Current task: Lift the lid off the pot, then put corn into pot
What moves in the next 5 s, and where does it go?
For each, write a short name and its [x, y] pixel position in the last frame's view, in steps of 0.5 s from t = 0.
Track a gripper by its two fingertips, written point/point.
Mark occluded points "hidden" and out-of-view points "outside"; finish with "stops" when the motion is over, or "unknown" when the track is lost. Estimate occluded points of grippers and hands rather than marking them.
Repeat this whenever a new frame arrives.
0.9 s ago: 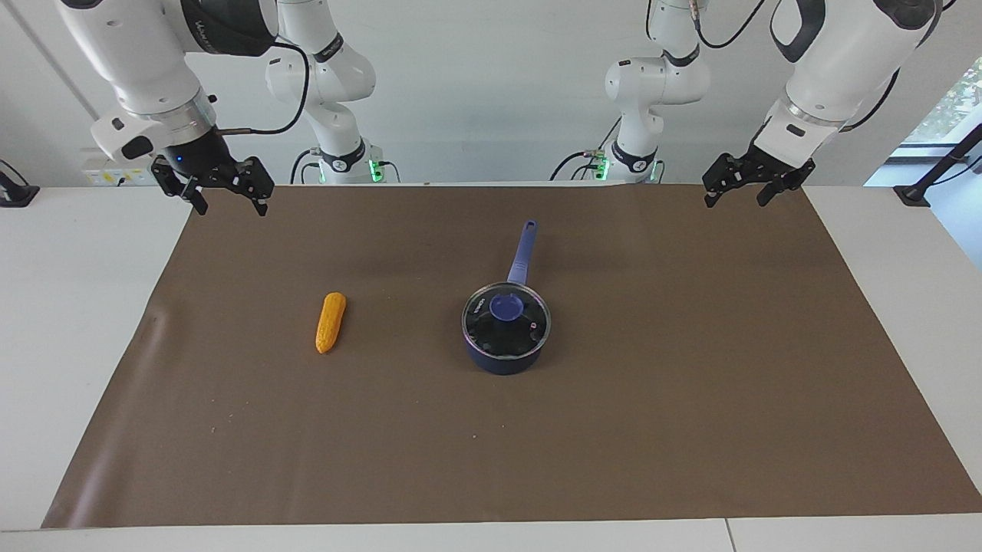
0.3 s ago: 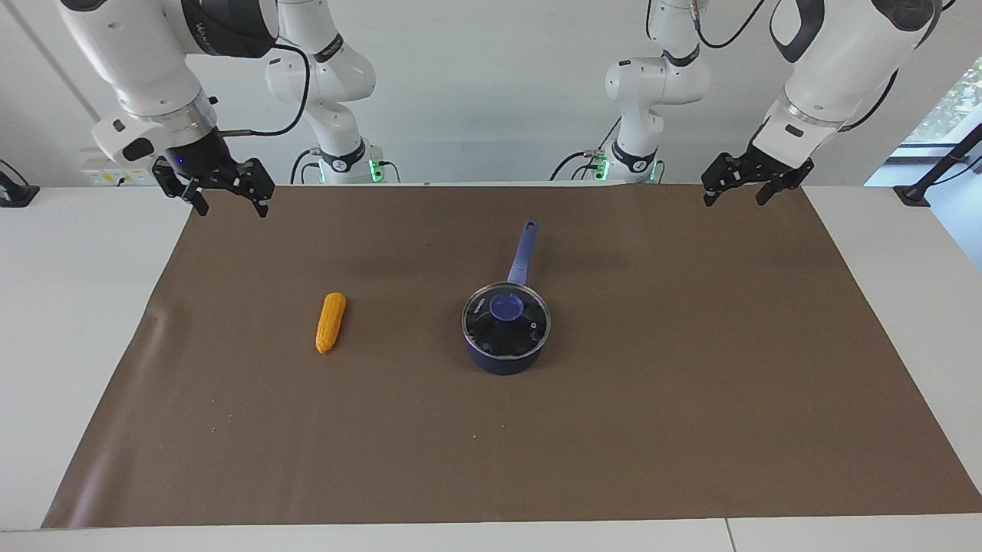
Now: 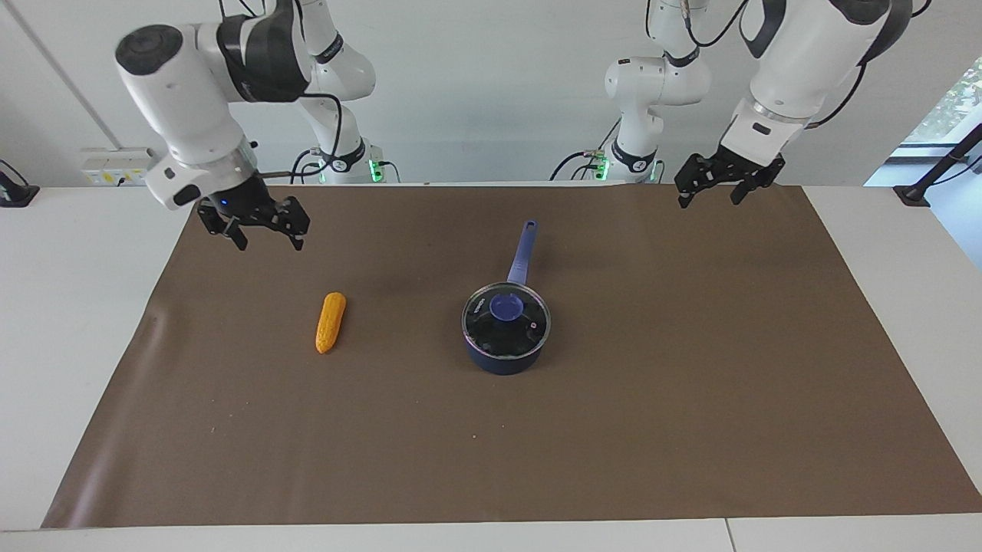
yellow corn cob: [330, 322] [330, 322] [330, 322] [330, 322] [330, 322] [327, 318] [329, 316] [336, 316] [353, 313] [405, 305] [512, 304]
glass lid with blue knob: [506, 319] [506, 319] [506, 319] [506, 319] [506, 319] [506, 319] [506, 319] [507, 319] [541, 312] [638, 293] [738, 313]
robot's left gripper: [684, 204]/[732, 201] [570, 235]/[619, 235] [481, 296]/[528, 297] [479, 305]/[525, 306] [479, 310]/[525, 312] [479, 311]/[524, 313] [488, 315]/[521, 316] [490, 316]/[522, 317] [506, 301]/[540, 301] [628, 286]/[664, 287] [732, 309]/[764, 311]
robot's right gripper: [244, 246]/[296, 247] [297, 298]/[343, 300] [308, 309]/[352, 311] [314, 315]/[355, 318] [320, 317]/[348, 319] [321, 312]/[338, 313] [326, 305]/[345, 306] [331, 306]/[350, 306] [334, 306]/[353, 306] [399, 295]/[418, 296] [503, 298]/[521, 299]

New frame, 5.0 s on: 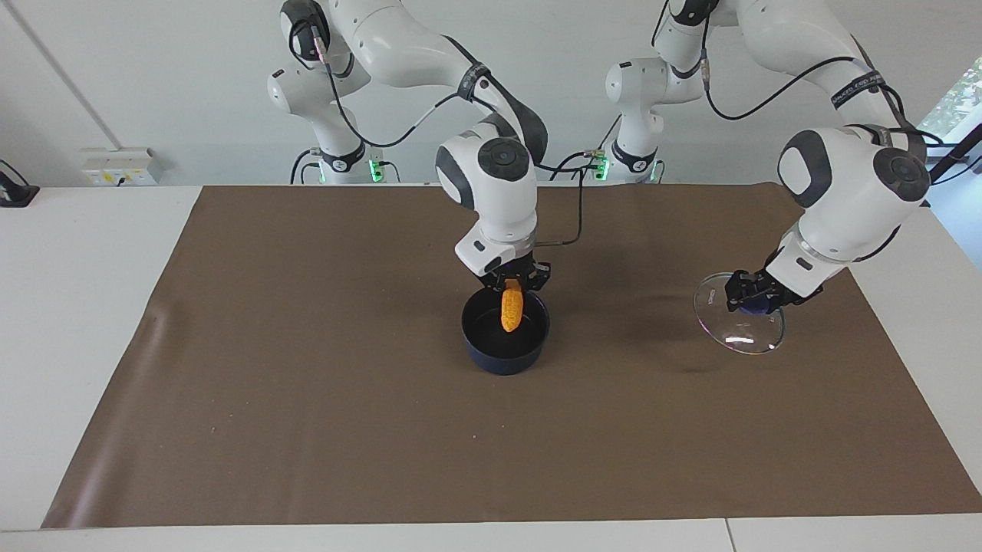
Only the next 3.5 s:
yellow corn cob: [513, 304] [511, 314] [511, 330] stops
glass lid with blue knob: [740, 313] [716, 311] [709, 313] stops
robot's left gripper: [731, 308]/[763, 311] [707, 308]/[736, 310] [701, 311]/[729, 312] [700, 311]/[733, 312] [733, 296]/[779, 295] [737, 236]/[788, 233] [725, 225]/[772, 221] [726, 222]/[775, 219]
robot's right gripper: [502, 297]/[520, 299] [502, 308]/[520, 310] [483, 312]/[518, 315] [355, 289]/[406, 292] [244, 208]/[301, 209] [226, 211]/[281, 212] [212, 211]/[267, 213] [209, 211]/[263, 214]

